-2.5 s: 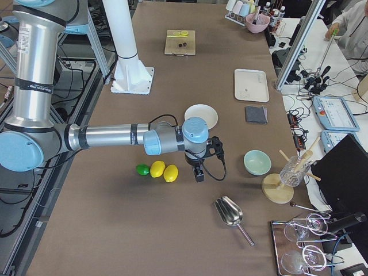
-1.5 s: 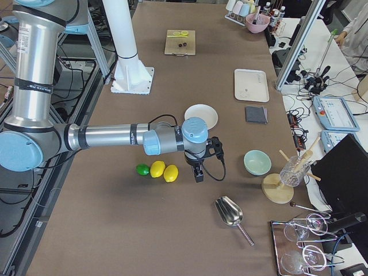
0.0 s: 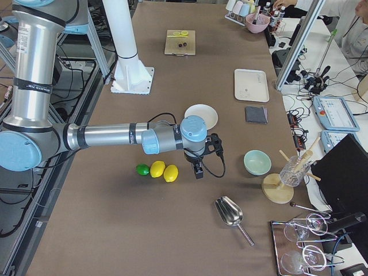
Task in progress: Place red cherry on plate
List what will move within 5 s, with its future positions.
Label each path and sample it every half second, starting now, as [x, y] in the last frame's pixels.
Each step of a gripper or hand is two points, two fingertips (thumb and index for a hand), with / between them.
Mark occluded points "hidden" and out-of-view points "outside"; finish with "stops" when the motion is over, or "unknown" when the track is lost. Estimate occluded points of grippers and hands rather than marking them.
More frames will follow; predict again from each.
white round plate: [201, 117] [201, 117] [201, 117] [201, 117] [201, 117] [201, 117] [201, 117] [201, 116] [201, 115] [194, 100] [188, 84]
person's hand: [278, 4]/[274, 7] [278, 4]/[274, 7] [278, 3]/[274, 7] [278, 3]/[274, 7] [278, 3]/[274, 7] [278, 3]/[274, 7] outside outside outside outside [321, 14]/[318, 17]
robot's left gripper: outside outside outside outside outside outside outside outside outside outside [195, 3]/[195, 7]
robot's right gripper: [192, 155]/[197, 174] [190, 151]/[196, 169] [190, 146]/[196, 164] [193, 131]/[198, 147] [194, 124]/[198, 137] [196, 123]/[199, 135] [200, 122]/[202, 135] [202, 126]/[204, 133] [204, 128]/[204, 128] [200, 110]/[200, 110] [187, 91]/[187, 92]

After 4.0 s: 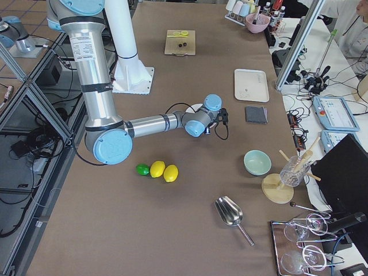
white round plate: [201, 116] [195, 101] [188, 85] [184, 78] [183, 79] stops
dark red cherry: [180, 45] [180, 45] [180, 45] [180, 45] [180, 45] [180, 45] [180, 45] [180, 45] [181, 46] [186, 46] [185, 54]
dark red cherry: [185, 44] [185, 44] [185, 44] [185, 44] [185, 44] [185, 44] [185, 44] [185, 44] [185, 45] [188, 46] [187, 52]
person's hand: outside outside [321, 14]/[318, 17] [324, 17]/[320, 20] [329, 23]/[325, 26] [334, 28]/[329, 31] [332, 30]/[327, 33] stops
robot's left gripper: outside outside [195, 3]/[195, 6] [188, 19]/[189, 23] [186, 28]/[187, 32] [187, 33]/[188, 37] [186, 37]/[186, 41] [184, 40]/[184, 43] [185, 42]/[184, 44] [186, 42]/[186, 43] [187, 54]/[187, 54]
robot's right gripper: [203, 128]/[204, 129] [201, 111]/[201, 111] [188, 92]/[188, 92] [182, 89]/[182, 89] [180, 89]/[180, 89] [179, 88]/[179, 89] [185, 88]/[184, 96] [192, 92]/[190, 104] [191, 96]/[189, 109] [194, 99]/[192, 112] [198, 114]/[198, 129]

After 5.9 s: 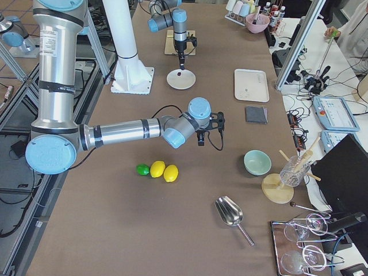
dark red cherry: [183, 68] [186, 75] stops
robot's left gripper: [182, 66]/[182, 67] [189, 55]/[191, 60] [202, 34]/[201, 40] [210, 9]/[207, 16] outside/[206, 3] outside outside outside stops
robot's right gripper: [200, 125]/[201, 141] [201, 124]/[202, 141] [207, 130]/[209, 147] [211, 144]/[215, 163] [209, 154]/[214, 173] [207, 157]/[211, 177] [204, 159]/[207, 180] [201, 161]/[203, 181] [198, 163]/[200, 183] [197, 166]/[198, 186] [196, 166]/[198, 187]

